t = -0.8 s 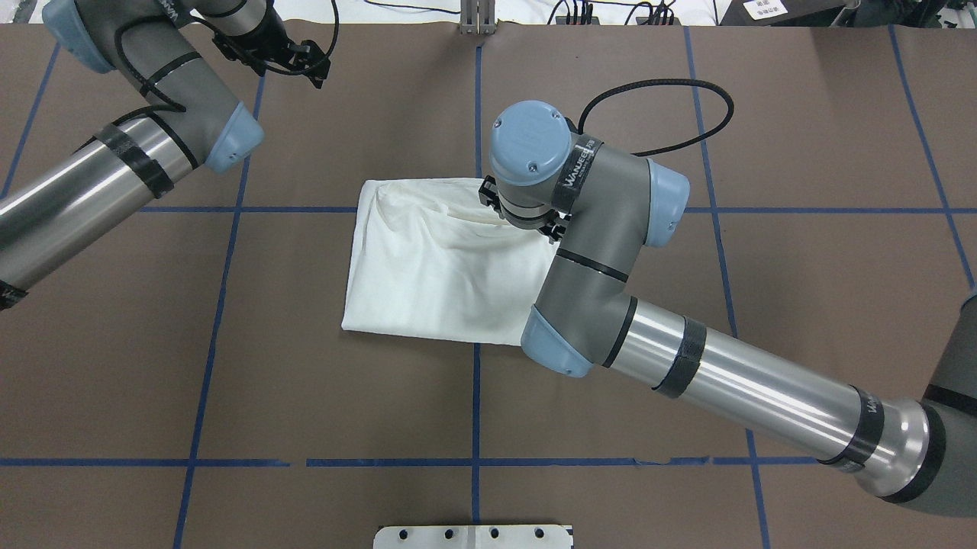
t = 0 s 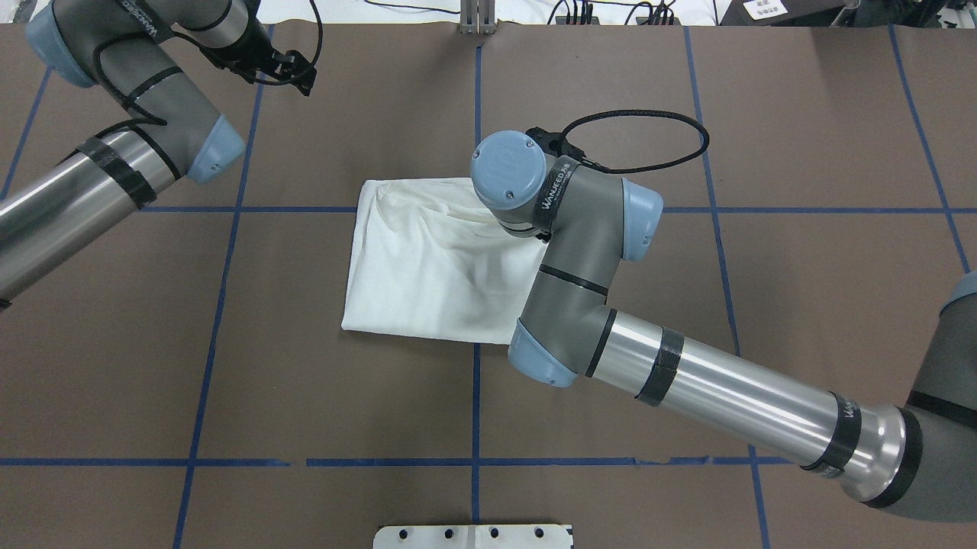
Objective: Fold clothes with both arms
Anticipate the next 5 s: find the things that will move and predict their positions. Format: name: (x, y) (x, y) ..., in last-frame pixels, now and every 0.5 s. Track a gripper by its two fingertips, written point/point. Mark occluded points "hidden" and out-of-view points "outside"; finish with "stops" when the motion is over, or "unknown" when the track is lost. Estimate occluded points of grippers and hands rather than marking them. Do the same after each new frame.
white folded garment: (463, 261) (468, 255) (485, 246) (488, 244) (488, 244) (489, 243) stops
robot's left gripper: (256, 78)/(307, 90) (258, 80)/(308, 92) (254, 87)/(303, 99) (251, 89)/(301, 102) (249, 91)/(298, 103) (249, 91)/(299, 103) (251, 89)/(301, 101) (253, 87)/(303, 99) (235, 95)/(285, 109) (132, 50)/(184, 76) (5, 57)/(57, 84)
robot's right gripper: (521, 220)/(545, 233) (548, 209)/(549, 210) (563, 187)/(565, 188) (509, 156)/(549, 168) (452, 208)/(507, 217) (465, 224)/(517, 227) (493, 165)/(544, 168) (494, 120)/(547, 126) (535, 95)/(592, 95) (667, 72)/(727, 64) (856, 96)/(911, 80)

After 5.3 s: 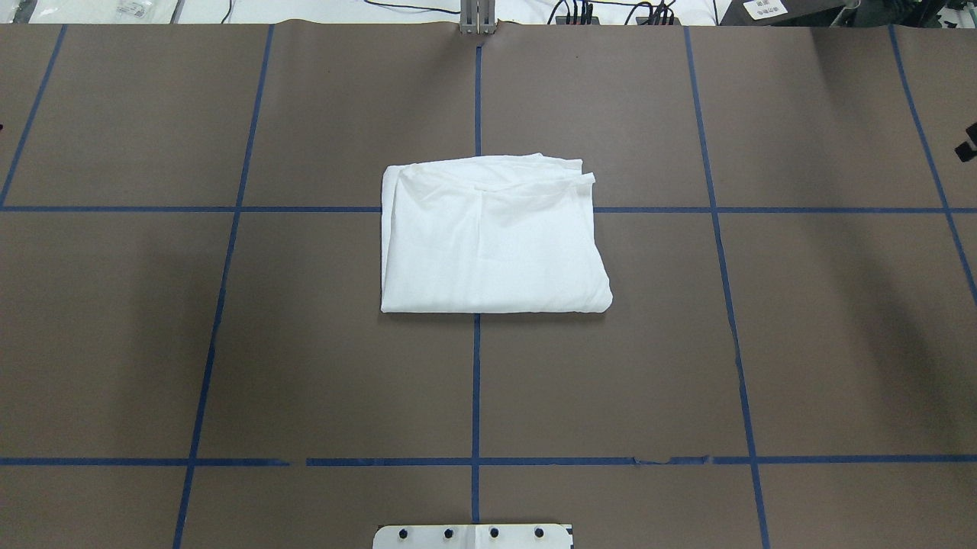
robot's right gripper: (960, 156)/outside outside outside outside outside stops

